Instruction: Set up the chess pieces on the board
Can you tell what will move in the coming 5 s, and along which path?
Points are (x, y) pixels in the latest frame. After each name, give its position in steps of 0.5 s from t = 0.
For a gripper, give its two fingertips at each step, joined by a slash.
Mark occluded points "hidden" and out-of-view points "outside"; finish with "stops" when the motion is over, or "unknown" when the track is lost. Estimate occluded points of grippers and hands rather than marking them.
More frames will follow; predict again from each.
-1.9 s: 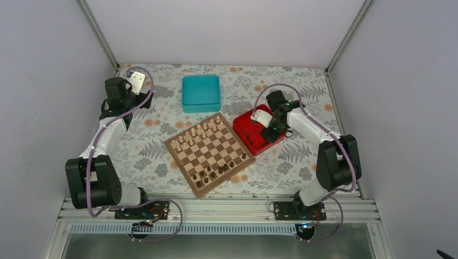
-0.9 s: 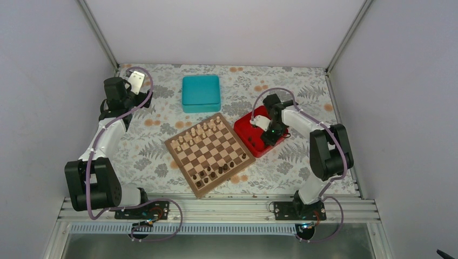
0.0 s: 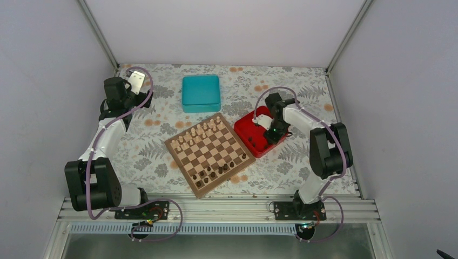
robot's right gripper: (270, 143)/(274, 138) (270, 142)/(272, 139) (270, 130)/(271, 127) (251, 138)/(253, 135) (240, 154)/(241, 152) (238, 158)/(239, 156) (239, 160)/(240, 157) (239, 159)/(241, 150) (270, 134)/(271, 133) (281, 128)/(281, 128) (287, 139)/(288, 138)

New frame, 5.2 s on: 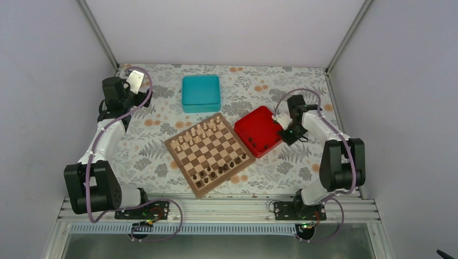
red square tray: (260, 132) (258, 129) (255, 120) (252, 115) (247, 112) (247, 112) (247, 112) (247, 112) (249, 113) (254, 116) (260, 117)
dark chess pawn: (277, 140) (276, 136) (273, 123) (269, 115) (264, 110) hidden hidden hidden hidden hidden (275, 112)
dark chess pawn: (278, 132) (277, 130) (272, 117) (266, 108) (260, 104) hidden hidden hidden hidden hidden (269, 107)
robot's right gripper: (287, 141)/(288, 140) (287, 137)/(287, 137) (283, 121)/(283, 121) (277, 104)/(278, 104) (271, 104)/(271, 103) (263, 118)/(264, 118) (262, 125)/(262, 125) (257, 125)/(258, 124) (261, 127)/(261, 127) (271, 128)/(272, 128) (295, 129)/(296, 129)

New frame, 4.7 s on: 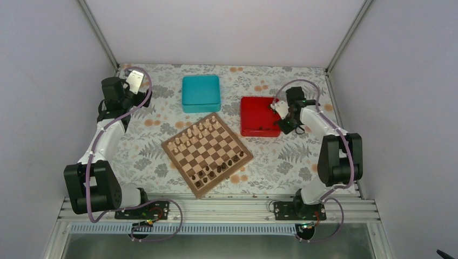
red square tray: (260, 117) (260, 117) (260, 117) (260, 117) (262, 120) (269, 131) (274, 136) (275, 136) (275, 136) (276, 134) (281, 124)
dark chess pawn: (275, 112) (275, 112) (275, 112) hidden hidden hidden (287, 127) (288, 127) (288, 127) (288, 126) (290, 113)
dark chess pawn: (269, 107) (269, 107) (269, 107) hidden hidden (275, 119) (279, 123) (280, 123) (280, 123) (280, 122) (282, 111)
robot's right gripper: (285, 127)/(285, 127) (295, 124)/(296, 123) (254, 88)/(269, 76) (229, 100)/(242, 88) (234, 108)/(243, 99) (245, 124)/(253, 115) (257, 117)/(262, 111) (269, 120)/(270, 120) (283, 118)/(284, 118) (287, 119)/(288, 118) (289, 106)/(290, 106)

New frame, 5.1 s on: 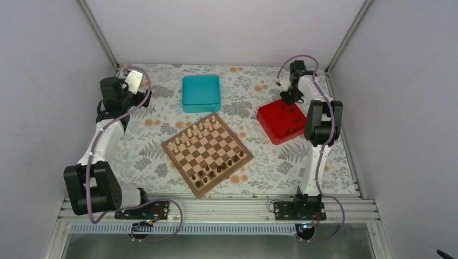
red square tray: (282, 122) (276, 114) (268, 110) (268, 112) (268, 112) (268, 112) (268, 114) (269, 126) (271, 133) stops
dark chess pawn: (283, 108) hidden hidden hidden hidden hidden hidden hidden hidden (268, 123) (268, 123)
robot's right gripper: (289, 102)/(289, 102) (270, 97)/(270, 97) (257, 105)/(258, 105) (255, 113)/(255, 112) (259, 120)/(259, 119) (255, 110)/(256, 109) (256, 120)/(256, 120) (265, 139)/(266, 138) (276, 149)/(277, 146) (278, 128)/(284, 122) (280, 134)/(286, 129)

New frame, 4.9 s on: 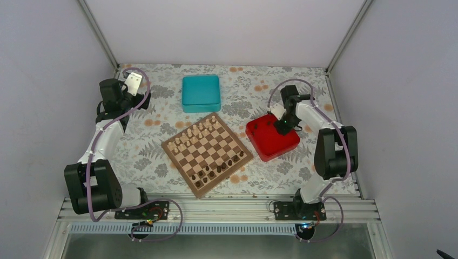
robot's right gripper: (279, 133)/(285, 128) (280, 134)/(286, 129) (281, 135)/(285, 131) (281, 133)/(283, 131) (267, 120)/(269, 119) (221, 144)/(222, 142) (216, 160)/(216, 158) (215, 165)/(215, 163) stops

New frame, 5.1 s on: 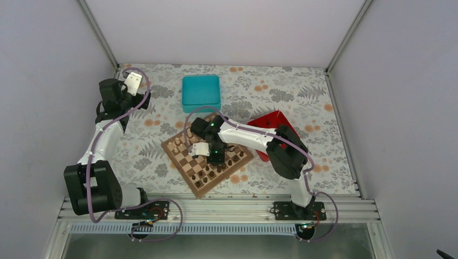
robot's right gripper: (215, 165)/(215, 161) (213, 162)/(214, 155) (248, 123)/(252, 116) (269, 124)/(275, 118) (268, 124)/(274, 118) (266, 125)/(271, 120) (267, 122)/(269, 120) (251, 115)/(252, 113) (223, 142)/(223, 140) (218, 157)/(219, 155) (219, 160)/(220, 158)

